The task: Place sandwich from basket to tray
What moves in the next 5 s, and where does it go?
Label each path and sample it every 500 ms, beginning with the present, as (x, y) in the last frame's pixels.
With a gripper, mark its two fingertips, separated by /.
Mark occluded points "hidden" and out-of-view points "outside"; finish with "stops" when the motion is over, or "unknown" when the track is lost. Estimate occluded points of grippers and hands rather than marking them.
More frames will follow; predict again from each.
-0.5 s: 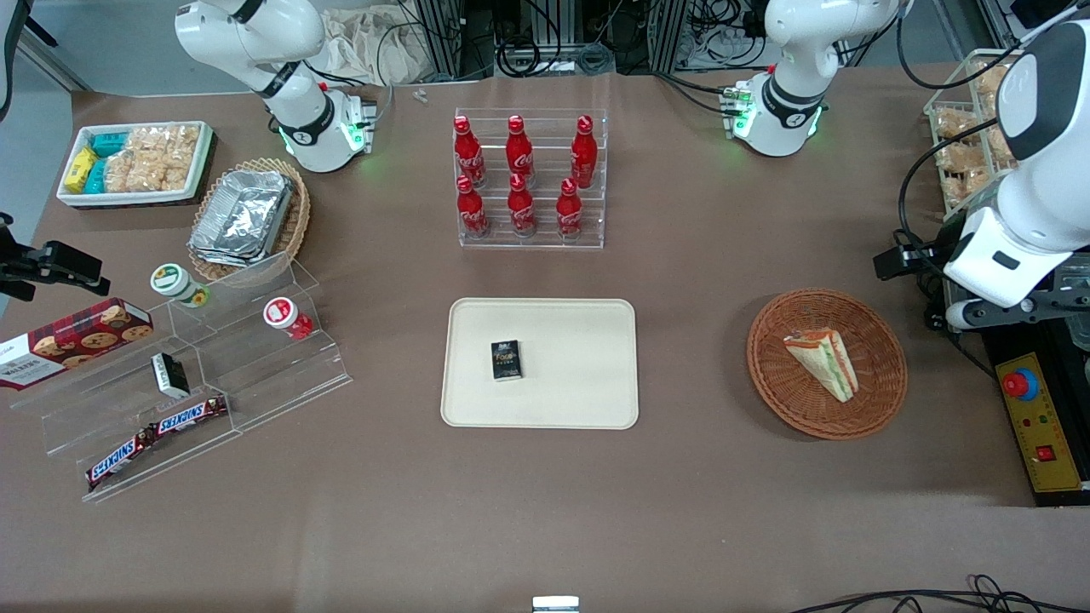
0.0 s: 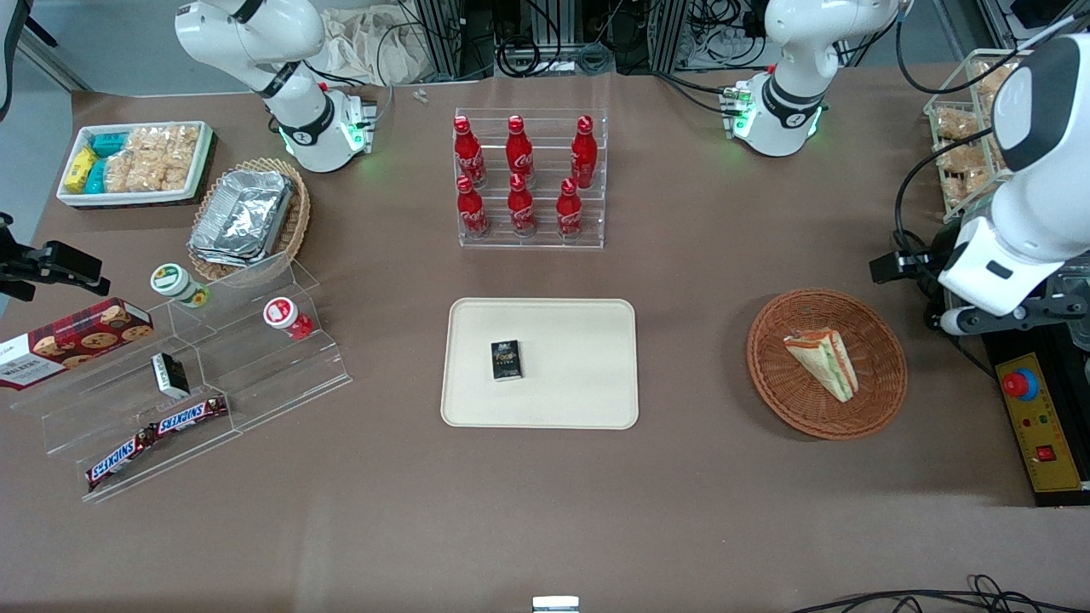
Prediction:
wrapped triangular sandwich: (824, 361) (824, 361) (824, 361) (824, 361) (824, 361) (824, 361) (841, 357) (809, 348) (678, 341) hidden hidden
gripper: (879, 287)/(945, 277) (840, 338)/(889, 314) (841, 359)/(879, 331) (825, 369)/(859, 340) (818, 365)/(850, 336) (816, 365)/(841, 341) (835, 359)/(847, 349) (807, 347)/(816, 342) (669, 338)/(679, 337) (605, 354)/(614, 354) (592, 369)/(617, 369)

